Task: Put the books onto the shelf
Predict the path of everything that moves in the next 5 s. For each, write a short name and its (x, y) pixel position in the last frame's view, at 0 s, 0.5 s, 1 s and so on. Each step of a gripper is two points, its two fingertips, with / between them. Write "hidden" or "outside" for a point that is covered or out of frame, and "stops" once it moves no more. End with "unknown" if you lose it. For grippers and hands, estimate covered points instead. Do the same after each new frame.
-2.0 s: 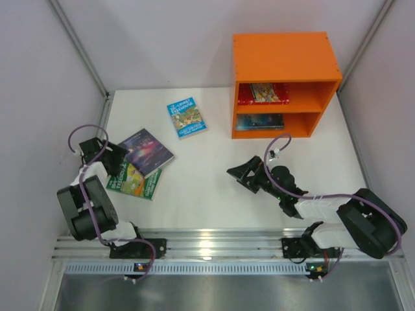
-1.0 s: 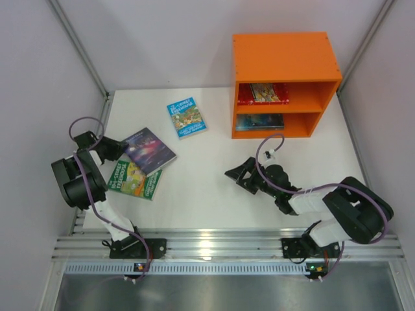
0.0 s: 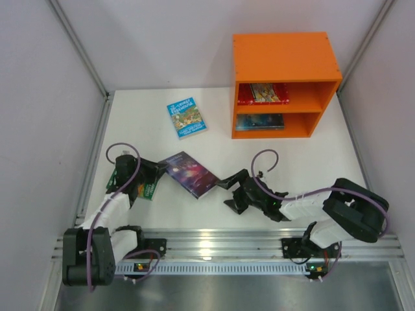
purple galaxy-cover book: (189, 174) (201, 176) (213, 177) (219, 180) (217, 186) (222, 180) (218, 164) (226, 168) (230, 168) (244, 166) (270, 154)
robot's left gripper: (166, 167)/(167, 165) (171, 173)/(172, 171) (177, 184)/(182, 174) (184, 182)/(189, 173) (195, 180)/(196, 178) (198, 172)/(198, 170) (196, 164)/(196, 160) (204, 167)/(205, 164) (208, 169)/(208, 166) (210, 174)/(210, 167) (204, 177)/(206, 168)
robot's right gripper: (217, 183)/(225, 200) (205, 185)/(208, 194) (228, 177)/(229, 179) (236, 181)/(236, 182) (236, 185)/(236, 186) (239, 170)/(242, 180) (241, 169)/(244, 183) (246, 170)/(247, 176) (253, 167)/(253, 170) (270, 164)/(269, 166) (296, 160)/(296, 163)

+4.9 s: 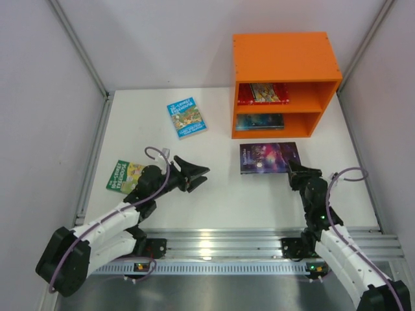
purple galaxy-cover book: (270, 157) (272, 146) (275, 135) (274, 126) (269, 121) (263, 117) (260, 116) (261, 118) (263, 120) (262, 118) (261, 116)
robot's left gripper: (206, 176)/(208, 168) (200, 182)/(205, 171) (198, 184)/(203, 173) (197, 186)/(203, 175) (198, 187)/(204, 177) (199, 189)/(205, 178) (199, 190)/(204, 179) (197, 189)/(201, 179) (194, 193)/(198, 182) stops
robot's right gripper: (290, 161)/(289, 164) (297, 156)/(297, 159) (295, 140)/(295, 143) (293, 131)/(293, 133) (288, 123)/(288, 126) (277, 114)/(277, 117) (277, 110)/(275, 118) (273, 116)/(272, 128) (267, 126)/(266, 135) (266, 125)/(266, 128) (265, 121)/(265, 124)

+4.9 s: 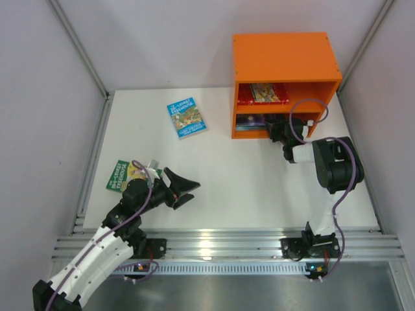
green paperback book: (135, 180) (135, 180) (135, 180) (135, 180) (135, 180) (135, 180) (135, 180) (135, 180) (137, 178) (143, 173) (147, 170)
robot's left gripper: (193, 195)/(199, 183) (193, 195)/(199, 184) (193, 194)/(199, 184) (192, 194)/(198, 183) (192, 194)/(198, 183) (189, 188)/(198, 176) (160, 169)/(170, 152) (126, 194)/(131, 172) (119, 208)/(123, 187) (135, 190)/(140, 177) (155, 176)/(167, 165)
robot's right gripper: (265, 121)/(265, 124) (262, 121)/(262, 127) (260, 120)/(261, 126) (260, 121)/(261, 127) (261, 121)/(262, 126) (261, 124)/(263, 130) (265, 132)/(274, 147) (263, 152)/(276, 162) (269, 157)/(283, 166) (268, 159)/(283, 169) (268, 161)/(282, 172)

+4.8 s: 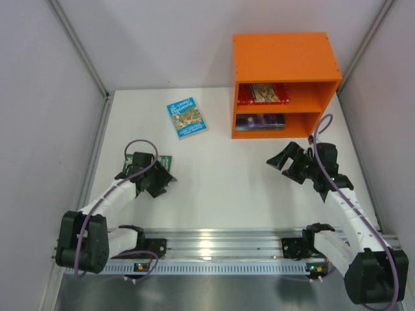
green paperback book: (147, 170) (147, 170) (152, 171) (181, 179) (211, 186) (212, 187) (212, 187) (216, 188) (217, 189) (215, 186) (215, 184)
robot's left gripper: (165, 189)/(174, 179) (115, 166)/(127, 153) (121, 171)/(133, 160) (153, 173)/(163, 166) (190, 203)/(200, 198) (193, 169)/(208, 166) (190, 178)/(202, 178) (200, 191)/(206, 190) (197, 185)/(207, 184) (202, 185)/(202, 185) (199, 185)/(199, 185)
robot's right gripper: (268, 162)/(282, 172) (268, 160)/(282, 170) (267, 162)/(282, 171) (266, 167)/(280, 176) (259, 181)/(270, 190) (242, 186)/(254, 195) (230, 180)/(240, 186) (228, 177)/(238, 180) (232, 177)/(244, 180) (232, 185)/(246, 191) (222, 178)/(234, 185)

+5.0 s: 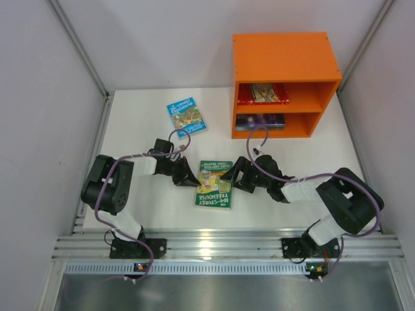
green paperback book: (215, 184) (214, 184) (226, 174) (246, 150) (265, 126) (285, 102) (279, 96) (273, 90) (268, 85) (266, 89) (265, 91)
robot's left gripper: (199, 185)/(199, 185) (199, 185)/(199, 185) (188, 175)/(198, 170) (186, 175)/(196, 170) (184, 179)/(194, 173) (183, 179)/(193, 174) (184, 181)/(194, 175) (184, 183)/(195, 178) (184, 186)/(194, 181) stops
robot's right gripper: (221, 178)/(233, 185) (223, 183)/(226, 184) (235, 172)/(238, 173) (275, 139)/(277, 142) (287, 117)/(288, 121) (292, 105)/(293, 109) (293, 99)/(293, 103) (287, 89)/(287, 93) (271, 82)/(271, 92) (267, 91)/(268, 99) (264, 97)/(265, 103)

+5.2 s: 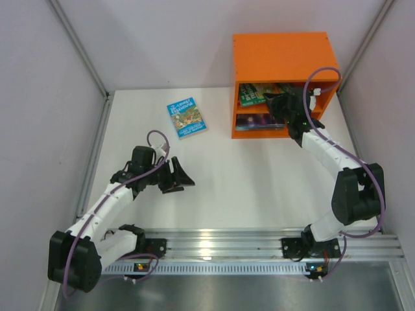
robot's left gripper: (184, 188)/(194, 183) (184, 188)/(194, 183) (184, 188)/(194, 183) (183, 189)/(193, 184) (183, 189)/(193, 184) (183, 189)/(193, 184) (183, 190)/(193, 185) (184, 189)/(193, 184) (184, 188)/(193, 183) (183, 188)/(193, 182) (165, 146)/(175, 138)
robot's right gripper: (264, 97)/(265, 100) (262, 95)/(262, 99) (259, 92)/(260, 99) (254, 95)/(257, 103) (255, 97)/(258, 103) (258, 98)/(259, 101) (259, 96)/(260, 99) (265, 99)/(267, 104) (283, 97)/(284, 101) (280, 101)/(281, 105) (271, 117)/(282, 131)

